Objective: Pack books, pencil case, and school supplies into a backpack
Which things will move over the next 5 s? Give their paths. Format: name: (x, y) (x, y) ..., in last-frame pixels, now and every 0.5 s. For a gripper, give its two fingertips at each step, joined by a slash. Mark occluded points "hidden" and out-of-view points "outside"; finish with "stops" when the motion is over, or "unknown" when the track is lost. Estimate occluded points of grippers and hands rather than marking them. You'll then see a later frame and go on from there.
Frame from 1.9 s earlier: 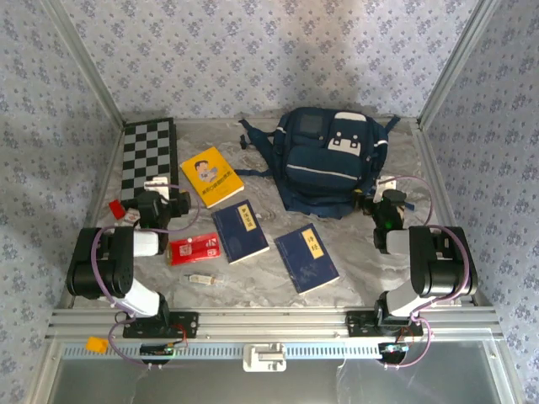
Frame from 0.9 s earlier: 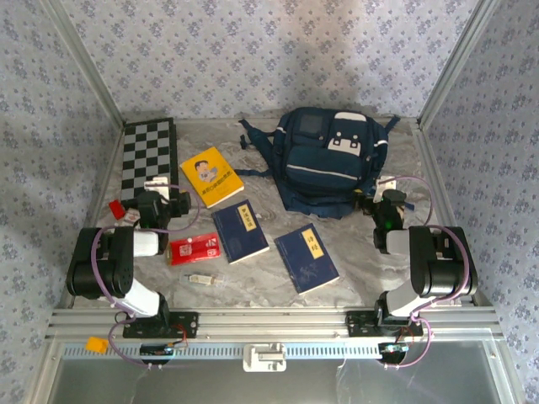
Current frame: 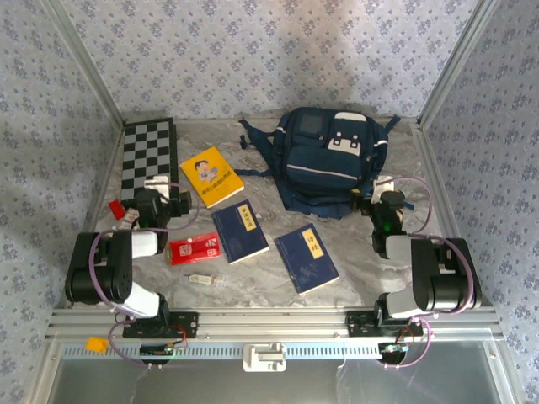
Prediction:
navy backpack: (325, 161) (325, 161) (325, 161) (325, 161) (324, 160) (316, 159) (298, 160) (299, 160) (305, 161) (313, 163) (313, 164)
left gripper: (186, 189)/(186, 192) (179, 182)/(180, 185) (187, 188)/(189, 191) (216, 197)/(218, 200) (252, 206)/(253, 210) (258, 200)/(260, 206) (264, 198)/(265, 204) (285, 197)/(286, 203) (291, 189)/(292, 195) (288, 181)/(289, 187) (295, 188)/(296, 193)
right gripper: (353, 189)/(353, 192) (360, 183)/(360, 185) (356, 190)/(355, 194) (342, 190)/(341, 194) (324, 186)/(324, 191) (315, 190)/(315, 194) (295, 188)/(295, 193) (316, 179)/(316, 183) (325, 184)/(325, 189) (327, 196)/(327, 201) (335, 194)/(335, 198)

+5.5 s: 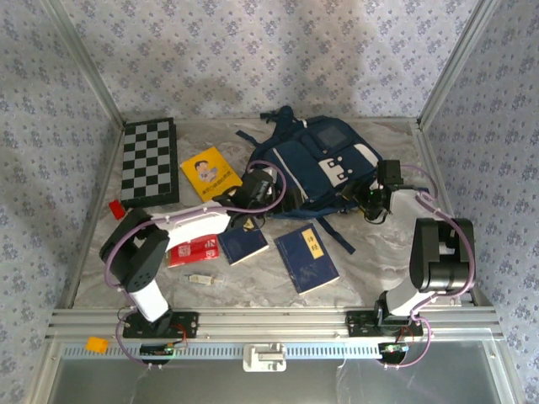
left gripper: (302, 195)/(302, 200) (298, 191)/(299, 197) (294, 188)/(295, 193) (315, 209)/(315, 215) (328, 217)/(327, 223) (328, 212)/(328, 218) (324, 211)/(324, 216) (318, 211)/(318, 216) stops

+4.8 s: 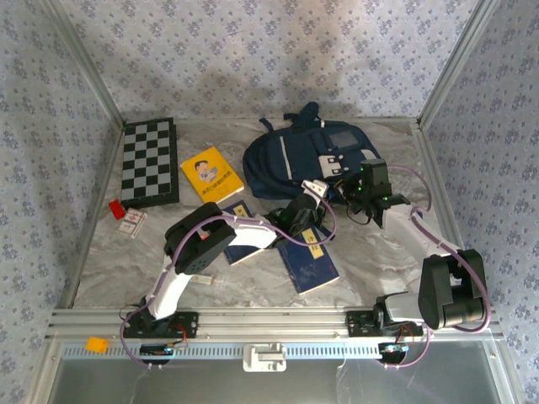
navy backpack: (309, 159) (309, 159) (311, 159) (307, 157) (306, 157) (308, 158) (312, 159) (317, 161) (320, 163) (313, 163) (305, 163)
left gripper: (325, 210)/(324, 214) (315, 210)/(314, 213) (305, 208)/(304, 211) (314, 207)/(313, 210) (312, 205)/(311, 209) (311, 205)/(310, 209) (300, 205)/(299, 209) (304, 202)/(302, 209) (319, 201)/(313, 214) (318, 204)/(313, 215) (317, 207)/(313, 216)
right gripper: (336, 183)/(337, 188) (338, 183)/(339, 188) (342, 179)/(343, 185) (334, 170)/(346, 189) (327, 184)/(338, 205) (325, 187)/(326, 205) (335, 186)/(333, 196) (334, 189)/(333, 201) (327, 199)/(328, 217) (328, 191)/(330, 205) (330, 182)/(332, 192)

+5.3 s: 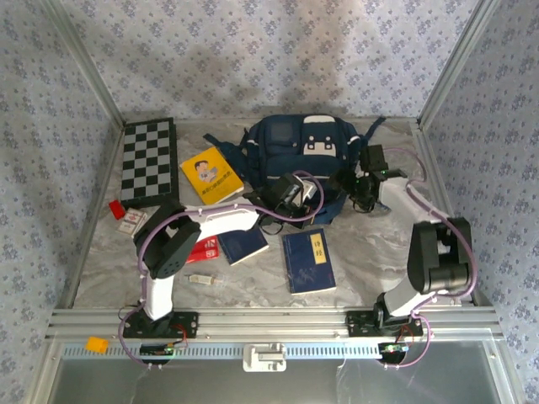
left gripper: (316, 209)/(312, 217) (314, 210)/(312, 217) (312, 210)/(311, 216) (286, 204)/(286, 209) (289, 205)/(288, 210) (285, 200)/(284, 205) (280, 195)/(280, 200) (269, 187)/(268, 192) (255, 178)/(255, 183) (242, 169)/(243, 174) (214, 188)/(216, 192)
right gripper: (331, 178)/(333, 184) (327, 188)/(329, 194) (323, 198)/(325, 204) (334, 196)/(335, 201) (304, 194)/(307, 200) (306, 196)/(308, 201) (307, 197)/(309, 203) (302, 196)/(304, 201) (296, 193)/(298, 199) (290, 190)/(291, 197) (243, 180)/(244, 187)

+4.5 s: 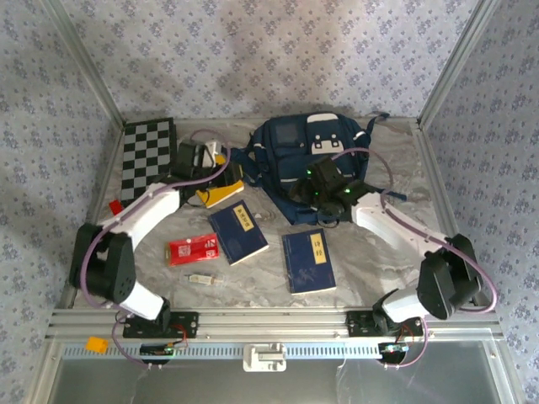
left gripper: (242, 169)/(243, 174) (214, 188)/(216, 192) (200, 193)/(202, 197) (196, 194)/(198, 199) (188, 194)/(190, 198) (192, 185)/(194, 189) (199, 186)/(200, 191) (201, 187)/(202, 191) (201, 187)/(202, 191) (200, 185)/(201, 189) (196, 180)/(198, 186)
right gripper: (290, 190)/(291, 197) (243, 180)/(244, 187) (226, 180)/(227, 188) (221, 180)/(222, 188) (213, 200)/(215, 206) (222, 181)/(224, 189) (217, 181)/(220, 189) (213, 181)/(217, 188) (212, 177)/(215, 183) (211, 173)/(213, 178) (211, 171)/(213, 176)

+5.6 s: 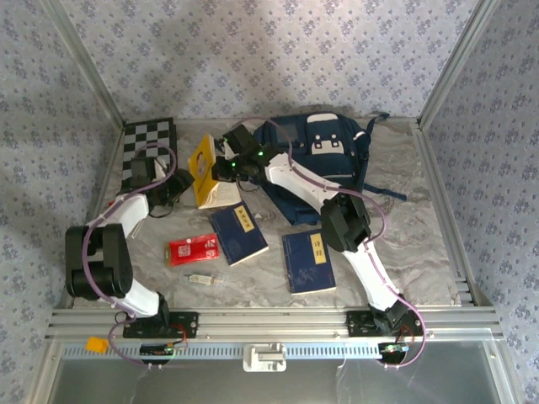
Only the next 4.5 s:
yellow book with cartoon cover: (210, 173) (215, 167) (220, 161) (221, 160) (223, 158) (236, 157) (244, 157) (247, 161) (278, 174) (328, 195)
left gripper: (192, 174)/(195, 181) (202, 169)/(205, 183) (211, 163)/(216, 185) (213, 168)/(215, 183) (214, 173)/(214, 180) (226, 171)/(226, 177) (229, 173)/(229, 179) (227, 176)/(227, 184) (237, 184)/(236, 194) (265, 210)/(249, 229)
right gripper: (211, 169)/(213, 174) (222, 165)/(224, 170) (232, 161)/(234, 166) (239, 163)/(241, 169) (245, 165)/(247, 172) (249, 177)/(265, 195) (255, 168)/(266, 185) (265, 176)/(267, 181) (290, 187)/(292, 191) (332, 209)/(334, 213)

